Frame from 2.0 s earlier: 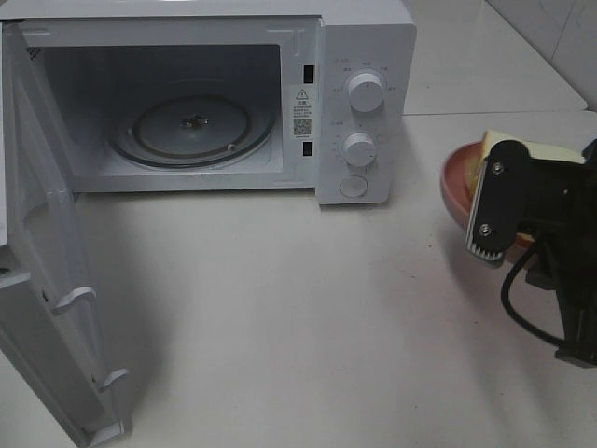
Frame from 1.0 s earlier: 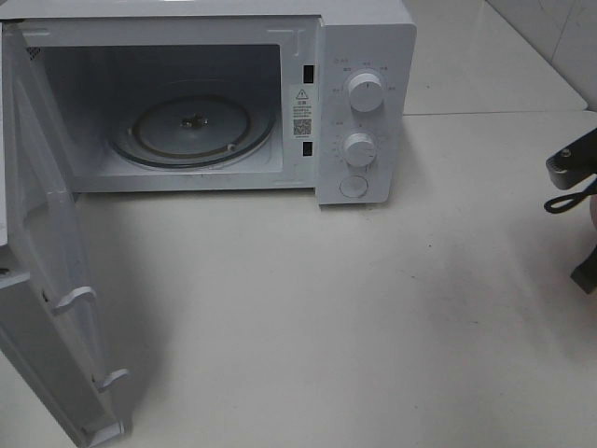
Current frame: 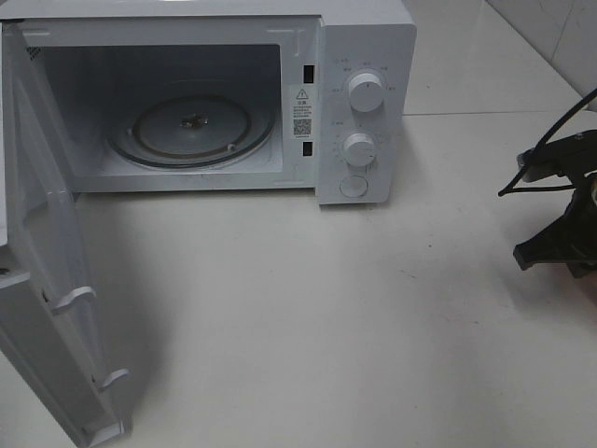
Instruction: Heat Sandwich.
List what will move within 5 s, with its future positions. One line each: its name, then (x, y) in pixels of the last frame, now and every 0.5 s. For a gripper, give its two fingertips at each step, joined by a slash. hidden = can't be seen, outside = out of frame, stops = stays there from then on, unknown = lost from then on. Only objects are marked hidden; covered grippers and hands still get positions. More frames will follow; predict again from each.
pink plate with sandwich: (595, 266) (587, 259) stops
right gripper: (578, 263)/(576, 275) (562, 253)/(553, 266) (556, 209)/(527, 224) (583, 156)/(570, 170) outside outside outside outside outside outside outside

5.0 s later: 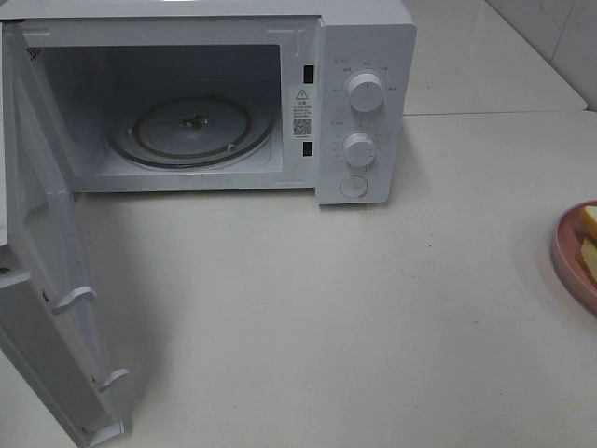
white microwave door: (47, 247) (47, 247) (47, 247) (47, 247) (47, 247) (47, 247) (47, 247) (47, 247) (72, 228) (98, 209) (144, 174)
left gripper: outside outside outside outside outside outside outside outside outside (18, 129)/(29, 173) (47, 146)/(60, 194)

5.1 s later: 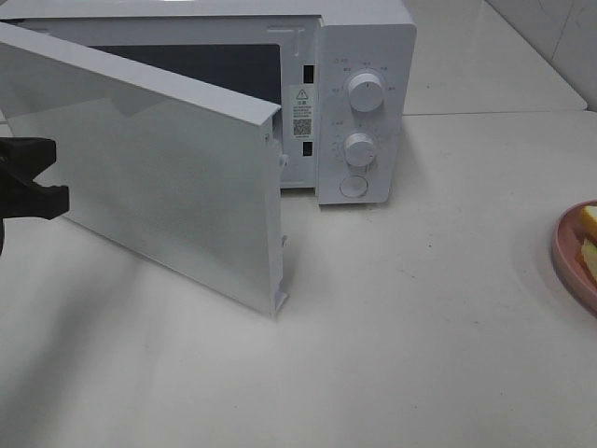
white microwave door: (154, 166) (168, 143) (170, 132) (170, 127) (170, 123) (170, 121) (170, 118) stops
left gripper: (54, 150)/(67, 199) (110, 138)/(137, 199) (82, 80)/(208, 225) (138, 67)/(196, 226) (160, 75)/(194, 222) (181, 76)/(202, 217) (202, 76)/(209, 212) (199, 75)/(205, 206) (174, 73)/(227, 205) (147, 70)/(253, 204) (234, 119)/(303, 180)

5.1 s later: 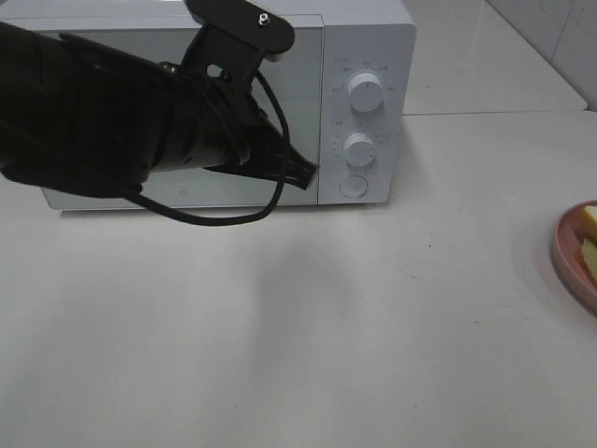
left gripper: (257, 131)/(314, 174) (322, 149)/(343, 171) (216, 196)/(220, 227) outside outside outside outside outside outside outside outside

